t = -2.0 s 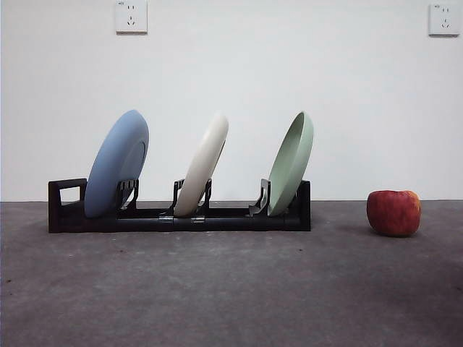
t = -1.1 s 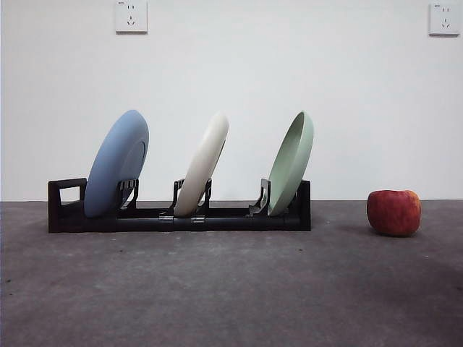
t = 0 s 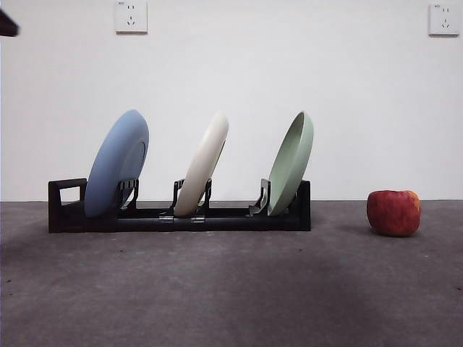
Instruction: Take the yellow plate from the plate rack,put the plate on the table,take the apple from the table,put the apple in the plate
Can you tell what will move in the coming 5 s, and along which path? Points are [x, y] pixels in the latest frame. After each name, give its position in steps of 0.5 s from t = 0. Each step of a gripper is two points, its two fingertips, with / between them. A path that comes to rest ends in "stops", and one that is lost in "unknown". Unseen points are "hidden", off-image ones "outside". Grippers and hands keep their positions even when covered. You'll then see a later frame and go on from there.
pale yellow plate: [202, 165] [202, 165] [202, 165] [202, 165] [202, 165] [202, 165] [204, 164] [212, 126] [209, 58] hidden [180, 89]
left gripper: [16, 34]/[18, 30] [76, 53]/[78, 48] [157, 76]/[160, 72] [189, 114]/[212, 99] [201, 133]/[237, 114] [207, 132]/[230, 125] [215, 140]/[221, 141] [218, 94]/[224, 96] [211, 1]/[217, 4] outside outside

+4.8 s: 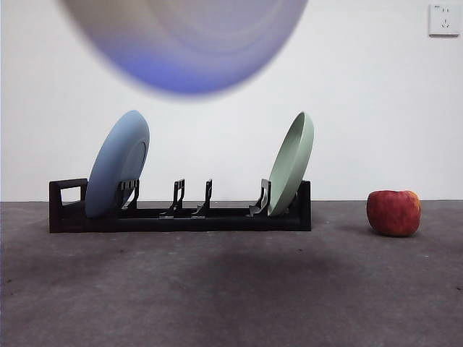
pale yellow plate: [184, 4] [176, 190] [181, 238] [185, 275] stops
red apple: [394, 213] [394, 213] [394, 213] [394, 213] [394, 213] [394, 213] [394, 213] [403, 182] [288, 116] [200, 146] [183, 233]
left gripper: outside [180, 175]/[176, 189] [207, 236]/[201, 254] [223, 228]/[214, 248] outside outside outside outside outside outside outside
right gripper: outside outside outside outside [430, 129]/[462, 144] [368, 163]/[428, 173] [362, 209]/[423, 215] [375, 185]/[430, 187] [250, 114]/[322, 133] [155, 146]/[241, 161] [138, 238]/[225, 235]

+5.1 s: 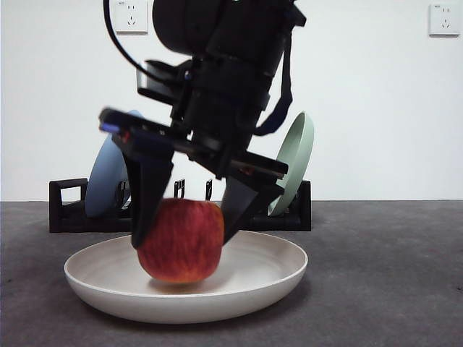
right gripper: [137, 247]/[224, 242] [145, 248]/[230, 242] [153, 163]/[252, 184] [250, 0]/[338, 28] outside outside outside outside outside outside outside

